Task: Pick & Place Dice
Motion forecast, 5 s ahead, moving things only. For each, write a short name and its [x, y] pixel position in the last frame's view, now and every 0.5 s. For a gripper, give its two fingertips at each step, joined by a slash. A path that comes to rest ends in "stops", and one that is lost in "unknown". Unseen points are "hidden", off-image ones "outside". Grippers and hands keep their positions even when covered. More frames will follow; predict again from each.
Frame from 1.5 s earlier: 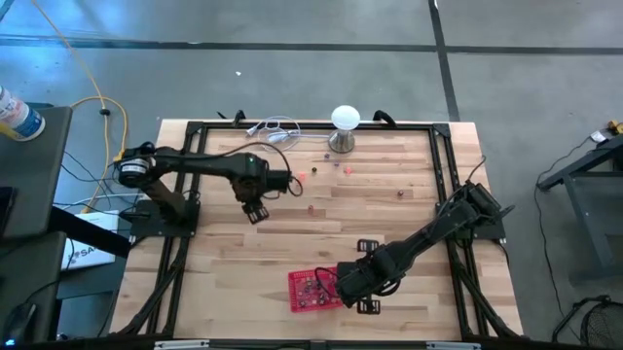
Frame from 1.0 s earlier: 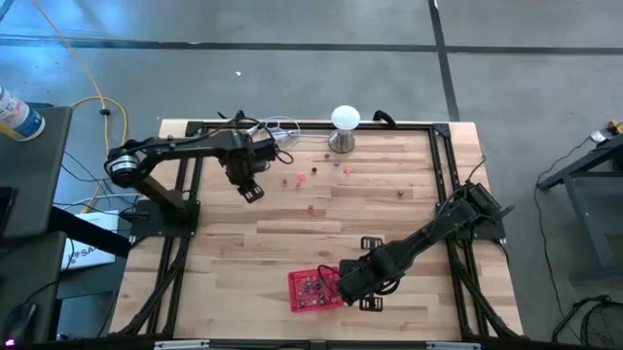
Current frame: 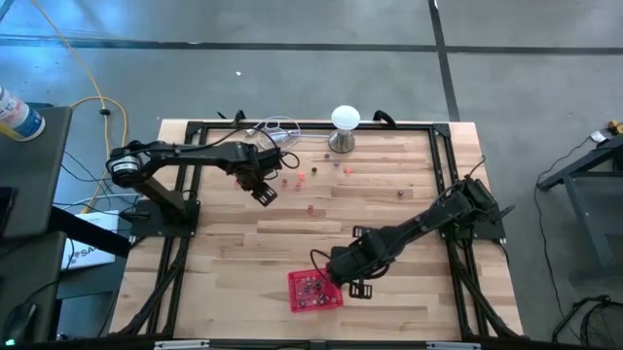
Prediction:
robot's left gripper: [254, 188]/[260, 193] [258, 187]/[264, 192] [255, 192]/[261, 196] [255, 191]/[262, 195] [256, 194]/[263, 198] [257, 194]/[263, 198] [260, 198]/[262, 199] [271, 229]/[272, 230] [292, 273]/[292, 275] [307, 294]/[306, 303] [311, 287]/[312, 295]
robot's right gripper: [356, 267]/[357, 263] [355, 266]/[355, 261] [355, 261]/[356, 257] [356, 260]/[356, 255] [356, 259]/[356, 254] [357, 258]/[357, 254] [356, 259]/[356, 254] [360, 267]/[360, 262] [350, 275]/[350, 271] [351, 289]/[351, 288] [353, 290]/[353, 290]

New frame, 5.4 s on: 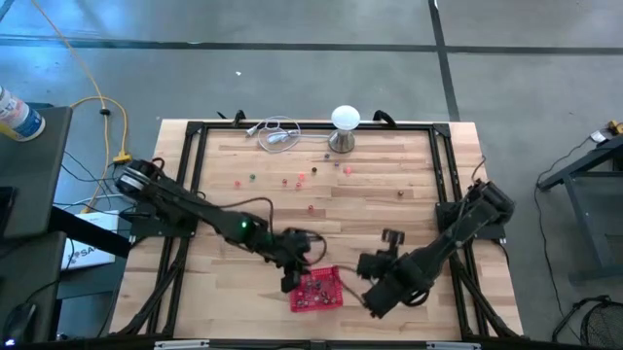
robot's left gripper: [310, 266]/[311, 273] [288, 231]/[289, 235] [270, 215]/[270, 218] [260, 209]/[260, 212] [256, 208]/[256, 211] [256, 208]/[257, 211] [255, 210]/[256, 212] [254, 216]/[254, 219] [251, 227]/[251, 229] [252, 226]/[253, 229] [260, 253]/[261, 256]
robot's right gripper: [377, 259]/[377, 259] [392, 211]/[392, 211] [398, 197]/[406, 193] [399, 194]/[411, 192] [396, 195]/[407, 192] [394, 197]/[403, 192] [395, 196]/[399, 193] [386, 199]/[387, 198] [346, 216]/[347, 214] [337, 264]/[337, 262] [324, 292]/[329, 285]

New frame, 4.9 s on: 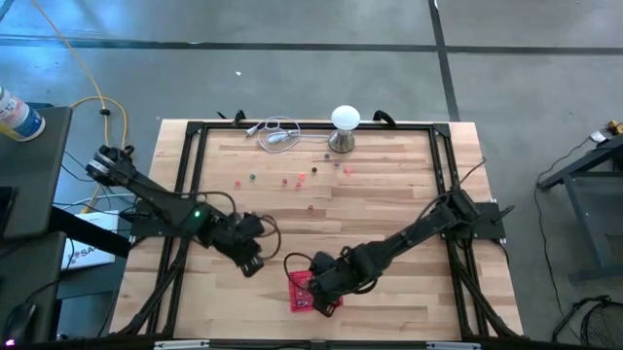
robot's left gripper: [260, 248]/[262, 250] [255, 260]/[256, 262] [258, 262]/[259, 265] [268, 272]/[268, 275] [280, 274]/[280, 277] [303, 296]/[303, 299] [311, 294]/[311, 297] [313, 299]/[312, 302] [316, 293]/[315, 296] stops
robot's right gripper: [326, 288]/[329, 284] [317, 296]/[327, 282] [313, 294]/[323, 280] [310, 297]/[320, 283] [311, 298]/[320, 283] [311, 298]/[319, 282] stops

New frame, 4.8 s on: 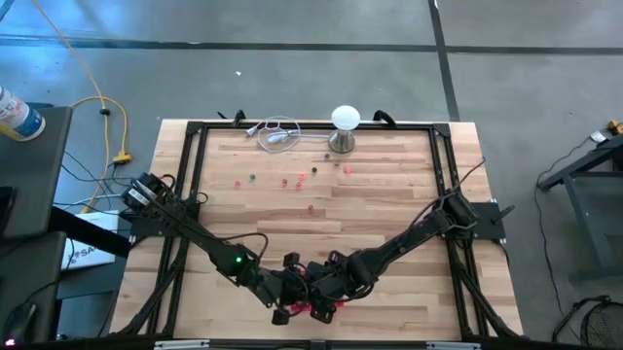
robot's left gripper: [315, 290]/[315, 294] [315, 288]/[313, 299] [294, 271]/[294, 282] [247, 219]/[250, 229] [229, 186]/[235, 192] [230, 179]/[238, 182] [234, 180]/[241, 184] [235, 182]/[242, 186] [238, 182]/[244, 186] [239, 187]/[241, 188] [262, 223]/[263, 225]
robot's right gripper: [311, 296]/[318, 279] [311, 293]/[317, 277] [316, 288]/[323, 272] [321, 267]/[330, 251] [329, 263]/[340, 248] [337, 258]/[348, 244] [339, 254]/[350, 240] [340, 254]/[351, 240] [339, 256]/[351, 241] [340, 258]/[352, 244] [346, 267]/[359, 254]

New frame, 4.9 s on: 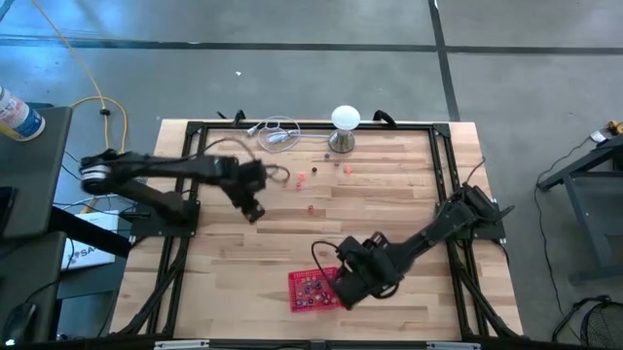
robot's left gripper: [255, 211]/[256, 213] [291, 277]/[290, 280] [308, 289]/[308, 294] [315, 276]/[314, 286] [290, 206]/[296, 212] [276, 172]/[283, 176] [275, 173]/[280, 177] [274, 173]/[278, 179] [278, 178]/[283, 183] [282, 171]/[288, 176] [281, 178]/[288, 182]
robot's right gripper: [344, 263]/[357, 250] [345, 281]/[359, 269] [340, 298]/[352, 283] [338, 294]/[350, 280] [340, 284]/[353, 270] [345, 266]/[358, 254] [346, 249]/[361, 238] [345, 243]/[360, 232] [343, 238]/[358, 228] [340, 234]/[355, 225] [338, 231]/[354, 222]

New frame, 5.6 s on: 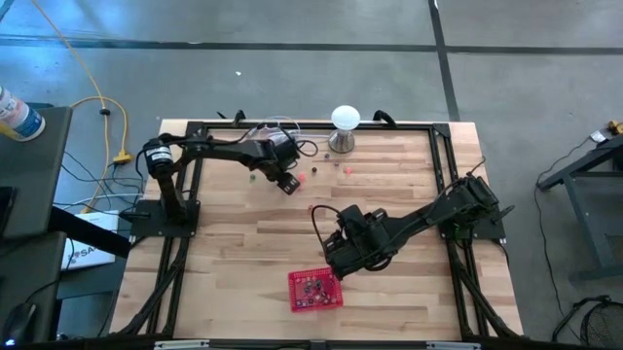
robot's left gripper: [278, 182]/[284, 188] [280, 183]/[282, 185] [284, 197]/[285, 199] [295, 249]/[295, 252] [308, 281]/[308, 284] [301, 293]/[300, 296] [300, 294]/[297, 298] [304, 291]/[300, 298] [304, 289]/[298, 300] [305, 292]/[298, 303] [309, 292]/[302, 303]
robot's right gripper: [339, 229]/[354, 220] [343, 234]/[358, 223] [343, 237]/[358, 226] [338, 233]/[352, 219] [337, 233]/[350, 219] [332, 253]/[345, 238] [308, 277]/[318, 260] [300, 298]/[308, 280] [303, 295]/[312, 278] [308, 290]/[318, 277] [299, 290]/[310, 278]

